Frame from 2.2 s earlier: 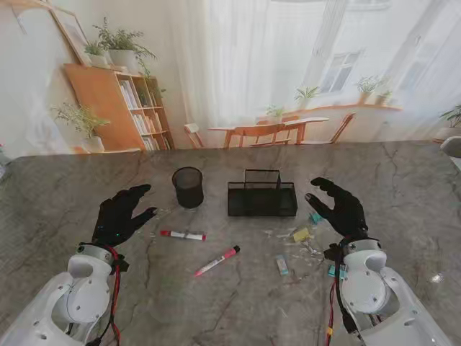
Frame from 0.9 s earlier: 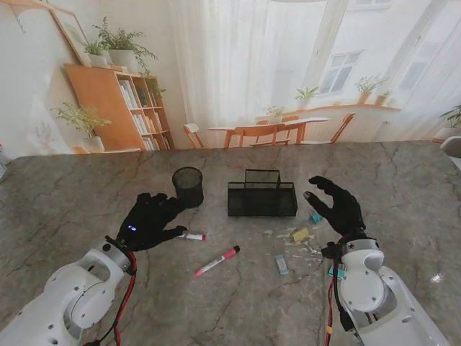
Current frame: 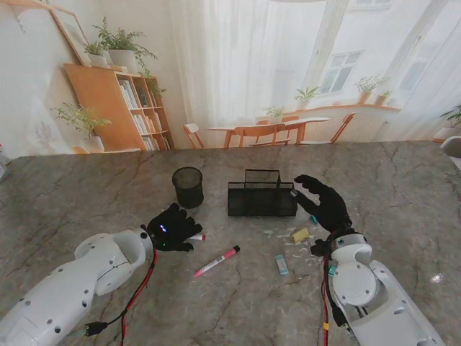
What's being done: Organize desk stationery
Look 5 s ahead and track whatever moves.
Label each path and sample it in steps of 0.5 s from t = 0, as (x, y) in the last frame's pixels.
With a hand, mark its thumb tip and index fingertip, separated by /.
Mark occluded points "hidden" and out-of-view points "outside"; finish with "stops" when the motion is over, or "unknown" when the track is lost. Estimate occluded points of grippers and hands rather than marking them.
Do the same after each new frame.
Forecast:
white marker with red cap: (183, 235) (183, 235) (182, 236) (182, 237) (182, 239) (184, 235) (189, 218) (195, 181) (190, 162) (187, 167) (188, 174)
left robot hand: (192, 249)/(201, 228) (193, 247)/(202, 228) (194, 243)/(201, 229) (194, 242)/(200, 229) (193, 243)/(199, 230) (195, 236)/(200, 222) (200, 216)/(203, 202) (207, 179)/(204, 165) (198, 157)/(195, 146) (194, 162)/(190, 150) (193, 168)/(189, 155)
right robot hand: (292, 192)/(295, 180) (294, 192)/(296, 179) (297, 190)/(299, 177) (301, 188)/(303, 177) (304, 186)/(305, 176) stops

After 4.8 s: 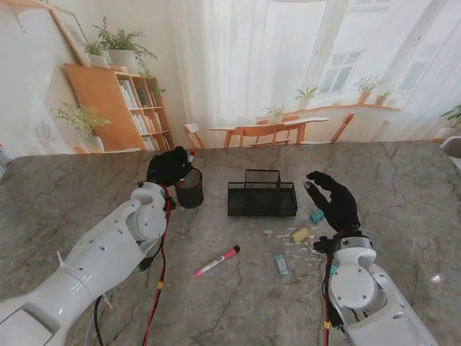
white marker with red cap: (185, 171) (192, 178) hidden hidden (189, 192) stops
pink marker with black end: (218, 261) (218, 261) (218, 261) (218, 261) (218, 261) (218, 261) (218, 261) (218, 261) (218, 261) (215, 258) (215, 235)
left robot hand: (191, 166)/(187, 154) (198, 171)/(194, 157) (206, 179)/(207, 155) (214, 205)/(218, 178) (221, 241)/(224, 214) (230, 262)/(231, 236) (232, 263)/(235, 243) (230, 259)/(236, 243) (230, 257)/(236, 242) (227, 252)/(230, 236) (225, 226)/(223, 212)
right robot hand: (305, 183)/(307, 176) (307, 184)/(308, 176) (307, 184)/(309, 176) (307, 183)/(308, 176) (308, 183)/(308, 175) (309, 182)/(309, 174) (310, 182)/(310, 174) (313, 182)/(313, 174) stops

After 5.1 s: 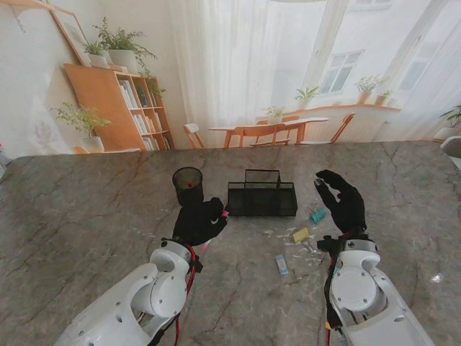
pink marker with black end: (215, 229) (207, 190) (192, 164) (190, 158) (188, 154) (187, 164) (187, 173) (190, 180) stops
left robot hand: (225, 220)/(222, 207) (215, 180)/(209, 169) (198, 152)/(191, 143) (195, 147)/(188, 138) (192, 144)/(185, 136) (191, 154)/(185, 146) (190, 162)/(185, 151) (196, 158)/(186, 137) (200, 173)/(196, 142) (212, 206)/(217, 173) (214, 215)/(219, 183)
right robot hand: (316, 181)/(316, 174) (316, 182)/(316, 174) (314, 182)/(314, 175) (311, 183)/(311, 176) (309, 184)/(309, 177) (307, 184)/(307, 178) (307, 184)/(307, 178) (308, 184)/(307, 178) (302, 184)/(301, 177) (281, 194)/(280, 183) (270, 238)/(271, 215)

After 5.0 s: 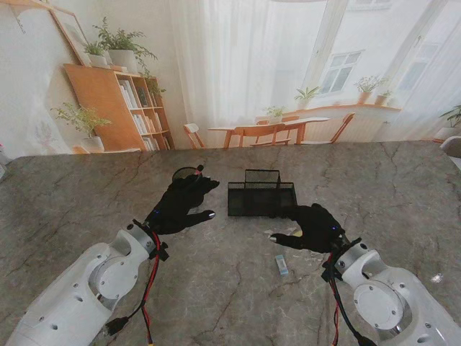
right robot hand: (270, 238)/(271, 215) (271, 264)/(267, 235) (276, 275)/(269, 245) (276, 275)/(268, 248) (281, 274)/(267, 251) (279, 275)/(263, 254) (279, 276)/(266, 265) (279, 276)/(267, 268) (277, 272)/(268, 259) (280, 274)/(274, 255) (280, 277)/(274, 258)

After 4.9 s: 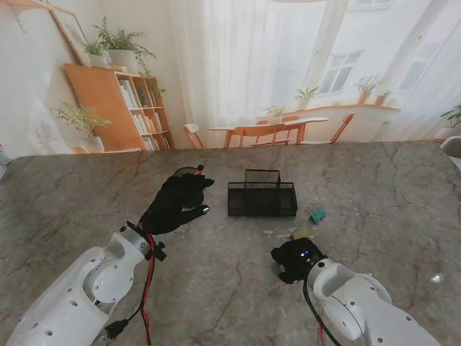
blue and white eraser: (285, 268) (286, 272) (284, 274) (286, 274) (286, 274) (284, 271) (283, 271) (281, 269) (281, 265) (283, 255) (291, 224)
right robot hand: (279, 276)/(274, 257) (283, 280)/(272, 263) (280, 280)/(266, 265) (277, 274)/(267, 265) (275, 272)/(268, 263) (281, 276)/(272, 264) (281, 277)/(273, 265) (279, 274)/(273, 263) (278, 270)/(273, 259) (279, 259)/(277, 248) (286, 228)/(286, 216)

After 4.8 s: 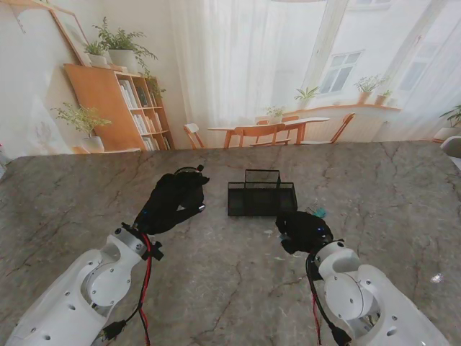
blue and white eraser: (287, 239) (296, 200) (299, 183) (295, 185) (292, 188) (291, 191) (285, 201) stops
right robot hand: (282, 243)/(282, 231) (292, 203)/(294, 192) (293, 185)/(296, 175) (288, 184)/(292, 175) (284, 185)/(288, 177) (283, 187)/(287, 179) (282, 185)/(285, 175) (280, 185)/(285, 167) (305, 211)/(312, 184) (306, 225)/(312, 196) (308, 228)/(314, 202)

